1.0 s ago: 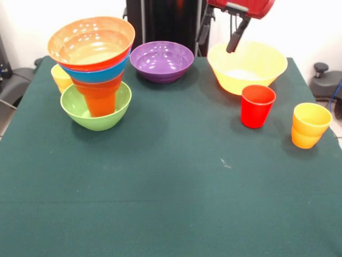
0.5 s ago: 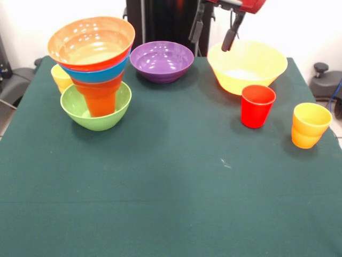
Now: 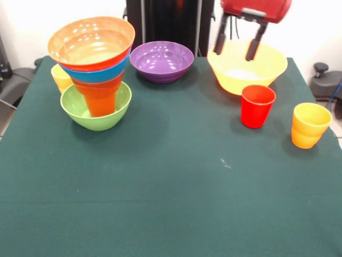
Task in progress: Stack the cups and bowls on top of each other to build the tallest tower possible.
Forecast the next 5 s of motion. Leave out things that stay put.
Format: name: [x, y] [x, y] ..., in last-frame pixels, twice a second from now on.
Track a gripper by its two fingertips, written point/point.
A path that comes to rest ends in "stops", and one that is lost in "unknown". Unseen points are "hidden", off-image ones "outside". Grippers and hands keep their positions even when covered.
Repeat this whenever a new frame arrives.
gripper: [247, 60]/[224, 55] [285, 73]/[264, 70] [291, 85]/[273, 81] [274, 85]/[258, 79] [266, 82]/[250, 75] [271, 82]/[254, 75] [290, 80]/[273, 73] [284, 76]/[269, 67] [261, 77]/[248, 66] [254, 79]/[241, 68] [251, 84]/[238, 73]

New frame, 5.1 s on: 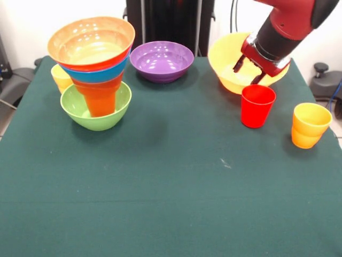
large yellow bowl: [248, 64] [243, 63] [239, 64] [236, 66] [234, 67] [230, 69] [230, 69] [229, 69] [217, 62] [217, 61] [235, 44]
purple bowl: [162, 62] [162, 62] [162, 62] [162, 62] [162, 62] [162, 62] [162, 62] [162, 62] [151, 60] stops
gripper: [250, 85]/[237, 74] [256, 85]/[243, 74] [265, 84]/[252, 74] [266, 82]/[253, 71] [266, 81]/[254, 71] [269, 78]/[256, 67] [273, 76]/[260, 66] [263, 81]/[251, 71] [242, 79]/[242, 79] [243, 77]/[243, 77] [271, 52]/[271, 52]

